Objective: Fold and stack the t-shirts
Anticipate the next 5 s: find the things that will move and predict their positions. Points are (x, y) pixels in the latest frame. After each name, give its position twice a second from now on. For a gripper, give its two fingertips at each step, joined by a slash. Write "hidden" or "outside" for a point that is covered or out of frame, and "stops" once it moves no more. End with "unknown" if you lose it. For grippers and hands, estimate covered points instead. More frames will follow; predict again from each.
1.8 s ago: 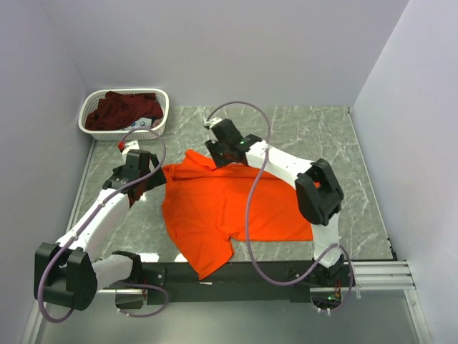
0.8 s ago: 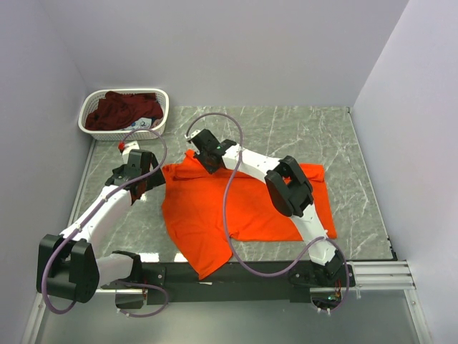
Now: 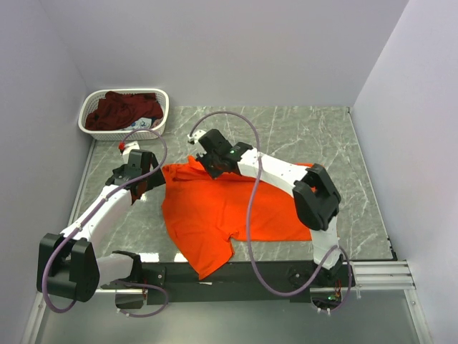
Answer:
robot's left gripper: (134, 188)/(157, 179) (136, 188)/(159, 179) (165, 179)/(185, 171) (179, 176)/(195, 169) (186, 179)/(199, 173) (195, 178)/(199, 176) (192, 178)/(192, 178) (186, 202)/(187, 202) (187, 204)/(187, 204) (188, 212)/(189, 212) (185, 222)/(187, 221)
robot's right gripper: (210, 172)/(210, 172) (215, 203)/(215, 203) (212, 200)/(212, 200) (212, 198)/(212, 198) (212, 197)/(212, 197) (213, 197)/(213, 197) (215, 194)/(215, 194) (218, 199)/(218, 199) (220, 201)/(220, 201) (223, 203)/(223, 203) (224, 205)/(224, 205)

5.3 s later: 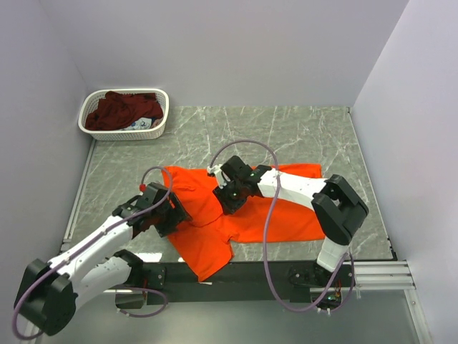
robot's left gripper: (177, 229)/(191, 218) (183, 218)/(198, 207) (188, 220)/(203, 209) (194, 221)/(207, 211) (193, 228)/(204, 217) (170, 196)/(183, 184) (160, 176)/(177, 167) (159, 176)/(176, 167) stops
robot's right gripper: (225, 213)/(229, 208) (230, 208)/(236, 206) (229, 206)/(234, 206) (231, 203)/(236, 203) (243, 195)/(247, 196) (300, 173)/(307, 179) (316, 176)/(322, 184) (316, 176)/(321, 184) (320, 179)/(320, 179) (321, 179)/(321, 179) (323, 172)/(329, 178)

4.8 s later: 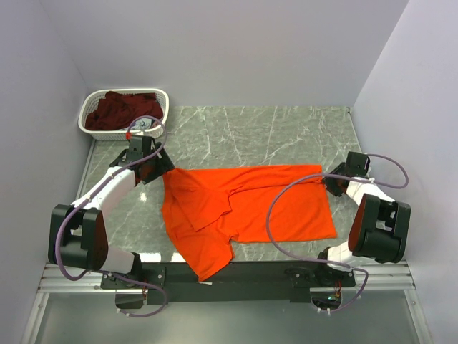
robot's left gripper: (157, 176)/(173, 167) (156, 176)/(172, 167) (156, 176)/(172, 167) (157, 176)/(173, 167) (156, 177)/(172, 167) (156, 177)/(172, 168) (156, 178)/(172, 168) (163, 176)/(176, 168) (168, 178)/(180, 171) (171, 171)/(171, 171) (164, 173)/(167, 171)
robot's right gripper: (322, 182)/(326, 187) (321, 164)/(327, 169) (316, 168)/(322, 173) (319, 174)/(319, 175) (320, 174)/(320, 174) (320, 191)/(320, 191) (327, 182)/(332, 188) (324, 167)/(331, 173) (319, 170)/(326, 175) (323, 171)/(323, 171) (323, 168)/(323, 168)

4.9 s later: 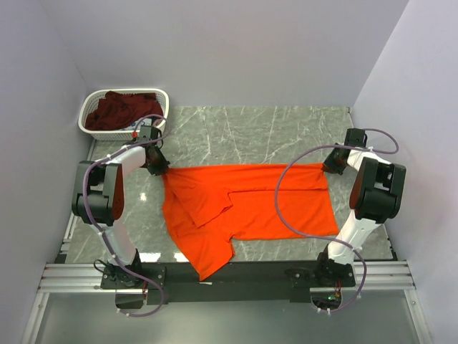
orange t-shirt: (241, 209) (241, 208) (242, 207) (240, 207) (235, 207) (235, 207) (234, 204) (233, 195) stops
robot's left gripper: (164, 172)/(166, 172) (155, 169)/(170, 159) (165, 164)/(176, 157) (170, 186)/(175, 182) (159, 184)/(170, 174) (163, 174)/(174, 166) (166, 173)/(177, 167) (167, 161)/(179, 152) (157, 150)/(176, 137) (147, 208)/(159, 199) (153, 216)/(162, 210)
robot's right gripper: (323, 169)/(323, 169) (320, 163)/(326, 168) (312, 168)/(316, 172) (313, 181)/(316, 185) (318, 178)/(322, 182) (295, 163)/(299, 165) (297, 159)/(301, 161) (302, 148)/(306, 151) (304, 147)/(313, 153) (297, 189)/(306, 194) (301, 202)/(309, 206)

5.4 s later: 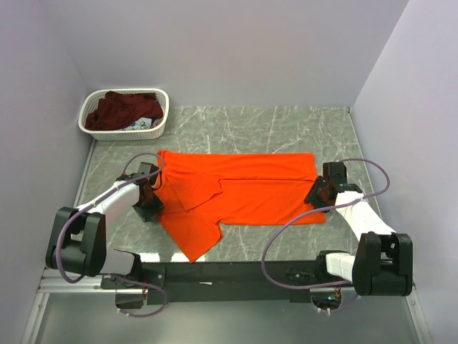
orange t-shirt: (232, 194) (228, 196) (228, 196) (228, 196) (228, 196) (228, 196) (227, 196) (225, 197) (225, 195) (225, 188) (224, 185)
robot's left gripper: (151, 220)/(158, 214) (139, 219)/(154, 208) (146, 219)/(156, 212) (151, 218)/(154, 216) (153, 217)/(154, 216) (153, 216)/(154, 215) (152, 216)/(153, 216) (152, 217)/(152, 217) (150, 211)/(150, 211) (150, 198)/(150, 198) (151, 193)/(151, 193)
robot's right gripper: (306, 202)/(314, 207) (307, 203)/(315, 208) (309, 206)/(317, 211) (313, 210)/(321, 216) (312, 216)/(321, 222) (308, 220)/(317, 226) (309, 224)/(315, 229) (311, 226)/(311, 226) (314, 215)/(314, 215) (315, 203)/(315, 203) (311, 189)/(311, 189)

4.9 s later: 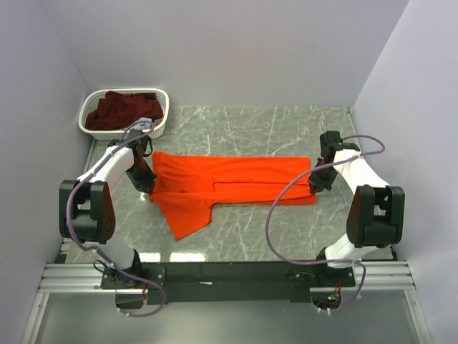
orange t-shirt: (224, 185) (224, 183) (224, 181) (223, 179) (223, 177) (223, 177) (223, 177) (223, 177) (223, 177) (226, 175) (226, 174)
robot's left gripper: (151, 193)/(151, 193) (151, 188)/(151, 188) (152, 186)/(152, 185) (151, 180)/(151, 180) (151, 172)/(151, 172) (145, 178)/(153, 174) (136, 183)/(155, 170) (161, 216)/(179, 206) (172, 218)/(179, 214) (183, 186)/(183, 186) (180, 152)/(180, 152)
robot's right gripper: (312, 192)/(312, 192) (309, 187)/(309, 187) (308, 183)/(308, 183) (307, 183)/(307, 183) (308, 186)/(308, 186) (306, 184)/(310, 187) (302, 171)/(312, 176) (294, 193)/(304, 198) (291, 201)/(301, 206) stops

